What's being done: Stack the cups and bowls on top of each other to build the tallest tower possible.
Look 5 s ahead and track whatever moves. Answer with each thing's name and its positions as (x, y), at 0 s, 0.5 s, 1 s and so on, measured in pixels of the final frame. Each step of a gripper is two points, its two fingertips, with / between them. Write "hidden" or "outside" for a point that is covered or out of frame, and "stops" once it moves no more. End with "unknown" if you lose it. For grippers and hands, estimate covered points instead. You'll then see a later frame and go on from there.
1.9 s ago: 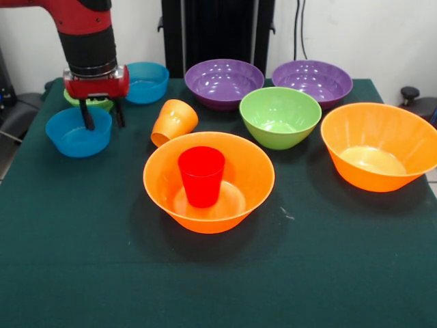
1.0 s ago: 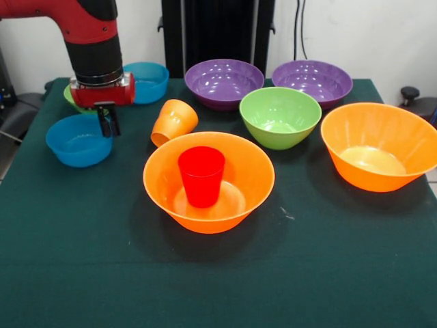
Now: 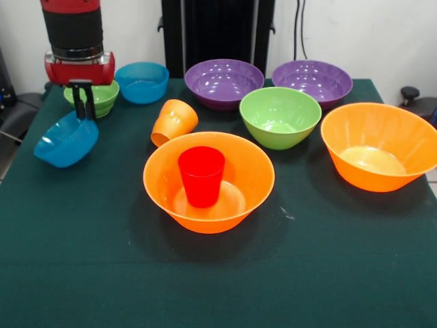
translucent blue bowl: (66, 139) (70, 127) (97, 131) (110, 127) (118, 117) (137, 112) (152, 115) (150, 113) (148, 114) (144, 120) (138, 127)
gripper: (91, 120)/(91, 120) (95, 107)/(95, 107) (121, 110)/(121, 110) (138, 107)/(138, 107) (144, 92)/(144, 92) (169, 90)/(169, 90) (183, 94)/(183, 94) (178, 93)/(178, 93) (181, 93)/(181, 93) (175, 102)/(175, 102) (170, 108)/(170, 108)

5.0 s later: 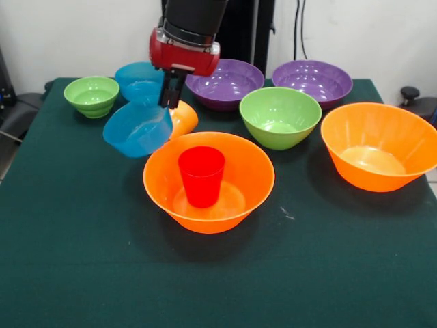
translucent blue bowl: (138, 127) (143, 124) (144, 124) (140, 125) (139, 124) (148, 125) (155, 129) (160, 130) (171, 129) (180, 133) (178, 137)
gripper: (170, 108)/(170, 108) (176, 107)/(176, 107) (177, 108)/(177, 108) (173, 109)/(173, 109) (174, 107)/(174, 107) (185, 109)/(185, 109) (191, 115)/(191, 115) (194, 115)/(194, 115) (206, 114)/(206, 114) (216, 119)/(216, 119) (214, 126)/(214, 126)

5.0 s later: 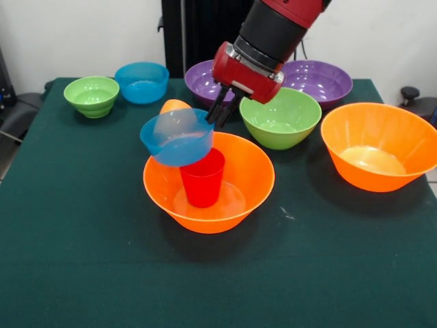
translucent blue bowl: (178, 137) (178, 137) (180, 134) (185, 133) (183, 131) (182, 130) (188, 129) (192, 130) (193, 129) (199, 126) (200, 128)
gripper: (214, 126)/(214, 126) (215, 126)/(215, 126) (216, 123)/(216, 123) (221, 124)/(221, 124) (219, 125)/(219, 125) (217, 122)/(217, 122) (224, 126)/(224, 126) (228, 126)/(228, 126) (229, 129)/(229, 129) (232, 147)/(232, 147) (231, 154)/(231, 154)

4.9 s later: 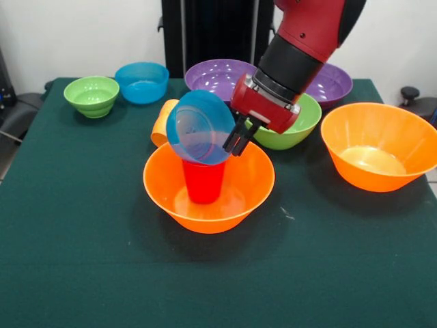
translucent blue bowl: (201, 127) (199, 131) (204, 144) (203, 144) (196, 143) (191, 141) (193, 140) (198, 139) (200, 138) (196, 137) (194, 136)
gripper: (231, 154)/(231, 154) (233, 152)/(233, 152) (241, 138)/(241, 138) (241, 131)/(241, 131) (228, 130)/(228, 130) (224, 130)/(224, 130) (225, 131)/(225, 131) (234, 131)/(234, 131) (238, 132)/(238, 132) (232, 127)/(232, 127) (229, 124)/(229, 124)

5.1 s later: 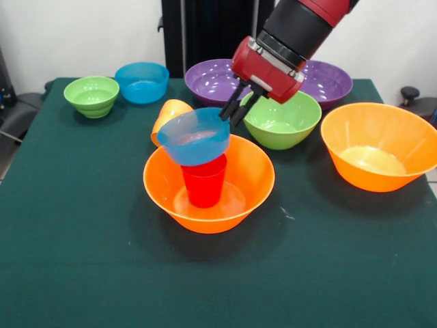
translucent blue bowl: (194, 136) (193, 135) (193, 135) (193, 135) (193, 135) (193, 135) (193, 135) (193, 135) (182, 127) stops
gripper: (231, 125)/(223, 120) (237, 126)/(214, 111) (231, 116)/(209, 101) (219, 114)/(196, 99) (220, 119)/(197, 104) (225, 123)/(202, 108) (227, 133)/(205, 119) (222, 139)/(208, 130) (215, 135)/(215, 135) stops

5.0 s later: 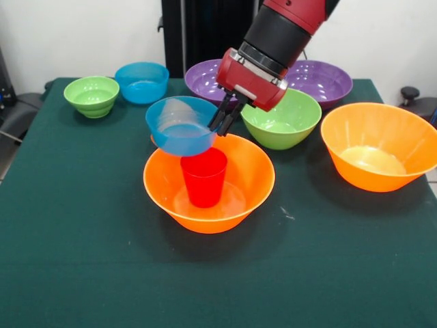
translucent blue bowl: (182, 126) (182, 124) (180, 125) (185, 129) (189, 130) (189, 130) (189, 130) (190, 131) (192, 132) (194, 136) (195, 138)
gripper: (216, 133)/(216, 133) (218, 131)/(218, 131) (216, 130)/(216, 130) (221, 135)/(221, 135) (224, 136)/(224, 136) (224, 135)/(224, 135) (224, 136)/(224, 136) (225, 136)/(225, 136) (226, 137)/(226, 137) (227, 145)/(227, 145) (229, 147)/(229, 147)

